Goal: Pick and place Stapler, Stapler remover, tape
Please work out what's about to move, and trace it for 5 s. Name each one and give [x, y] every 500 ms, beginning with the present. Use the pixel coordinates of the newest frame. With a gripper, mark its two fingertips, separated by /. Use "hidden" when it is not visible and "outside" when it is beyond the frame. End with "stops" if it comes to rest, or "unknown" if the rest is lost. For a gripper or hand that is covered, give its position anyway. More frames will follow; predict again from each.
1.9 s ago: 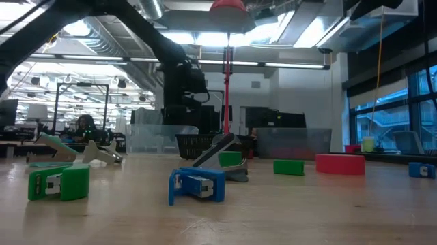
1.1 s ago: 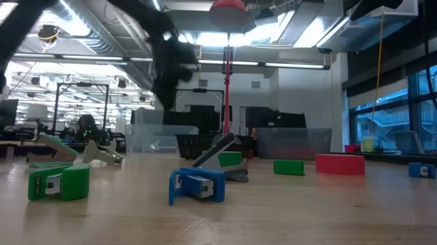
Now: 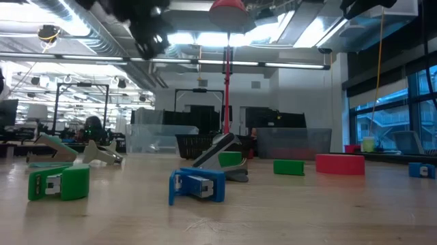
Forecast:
green stapler: [59, 182] [59, 182] [59, 182] [59, 182] [61, 182] [150, 119] [226, 69] hidden hidden hidden hidden
robot's left gripper: [172, 31]/[164, 7] [115, 73]/[76, 64] [103, 122]/[54, 123] [97, 166]/[44, 170] [91, 173]/[52, 177] [118, 132]/[108, 132] [223, 71]/[222, 71] [213, 133]/[213, 133] [207, 149]/[205, 150] [183, 97]/[187, 89] [118, 107]/[100, 97]

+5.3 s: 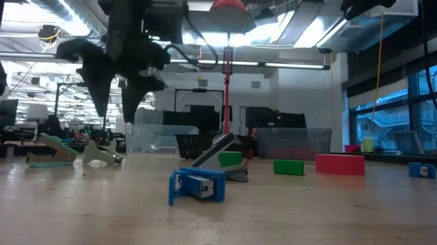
white staple remover: [102, 154] [102, 154] [102, 154] [110, 151] [130, 147] [149, 143] [157, 145] stops
robot's left gripper: [125, 121]/[101, 115] [122, 143]/[97, 139] [112, 149]/[105, 148] [113, 129]/[113, 129] [159, 89]/[159, 89] [167, 113]/[167, 113] [165, 141]/[165, 141] [159, 136]/[158, 137] [176, 66]/[178, 58] [189, 19]/[186, 1] [195, 26]/[194, 11]
robot's right gripper: [341, 12]/[346, 21] [339, 10]/[344, 19] [339, 10]/[344, 19] [339, 10]/[344, 19] [339, 10]/[344, 19] [337, 11]/[342, 19] [337, 11]/[343, 19] [337, 11]/[343, 19] [343, 2]/[346, 16] [352, 55]/[356, 71] [350, 126]/[356, 134]

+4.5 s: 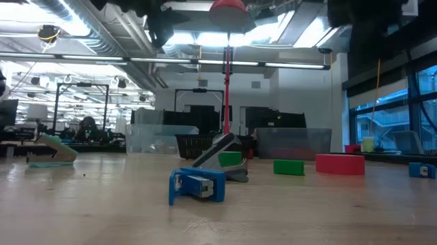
red tape roll: [340, 164] [340, 164] [335, 147] [321, 105] [308, 63] [296, 109] [294, 141] [296, 147] stops
robot's left gripper: [189, 19]/[186, 1] [195, 26]/[194, 11] [195, 28]/[195, 13] [196, 31]/[196, 18] [198, 35]/[200, 25] [201, 29]/[203, 18] [201, 29]/[203, 18] [201, 29]/[203, 18] [200, 30]/[202, 20] [197, 37]/[199, 26] [197, 36]/[199, 26]
robot's right gripper: [352, 55]/[356, 71] [350, 126]/[356, 134] [345, 169]/[350, 171] [336, 110]/[337, 111] [307, 71]/[307, 72] [295, 119]/[295, 119] [292, 144]/[293, 144] [295, 147]/[297, 146] [293, 86]/[298, 90] [357, 45]/[365, 61] [393, 101]/[384, 116]

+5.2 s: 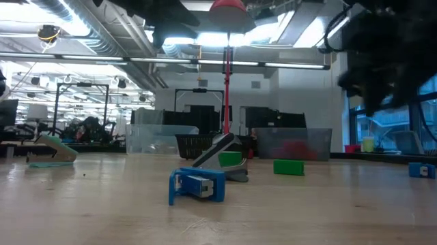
green stapler: [289, 167] [289, 167] [289, 167] [284, 167] [261, 105] [231, 92] hidden hidden hidden hidden hidden
robot's left gripper: [197, 36]/[199, 26] [197, 37]/[199, 27] [197, 37]/[199, 27] [197, 37]/[198, 27] [195, 39]/[197, 29] [196, 39]/[198, 28] [197, 38]/[199, 28] [196, 39]/[199, 29] [188, 44]/[189, 33] [109, 70]/[113, 63] [58, 90]/[67, 82]
robot's right gripper: [393, 107]/[368, 116] [298, 122]/[296, 130] [298, 164]/[301, 171] [290, 174]/[291, 175] [261, 81]/[262, 84] [232, 92]/[233, 94] [223, 134]/[224, 136] [222, 138]/[227, 145] [234, 68]/[238, 83] [301, 44]/[304, 56] [326, 66]/[331, 76]

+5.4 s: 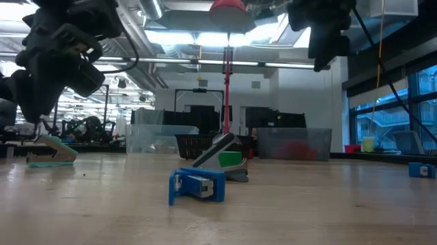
teal and gold staple remover: [53, 151] [56, 151] [74, 151] [117, 127] [138, 127] [151, 135] [161, 142] [160, 145] stops
robot's left gripper: [31, 119]/[41, 113] [39, 142]/[49, 135] [65, 142]/[71, 137] [98, 124]/[101, 122] [160, 100]/[162, 99] [172, 131]/[173, 130] [163, 136]/[170, 135] [175, 85]/[183, 77] [169, 28]/[173, 10] stops
robot's right gripper: [311, 59]/[316, 72] [305, 57]/[310, 70] [302, 56]/[307, 69] [302, 56]/[307, 69] [302, 56]/[307, 69] [303, 56]/[309, 70] [303, 56]/[309, 70] [303, 56]/[309, 70] [258, 63]/[268, 79] [239, 135]/[252, 143] [224, 157]/[238, 163]

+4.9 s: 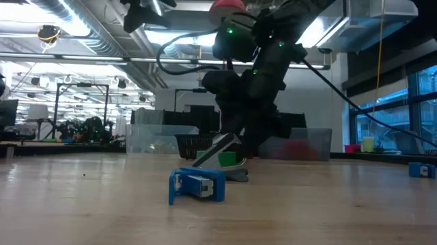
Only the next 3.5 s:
green tape roll: [216, 159] [246, 145] [278, 105] [297, 78] [287, 106] [278, 133] [274, 144] [274, 146]
robot's right gripper: [225, 156]/[240, 164] [232, 159]/[234, 160] [294, 84]/[296, 85] [299, 83]/[300, 84] [291, 109]/[293, 110] [282, 138]/[283, 138] [271, 123]/[278, 124] [309, 57]/[315, 67]

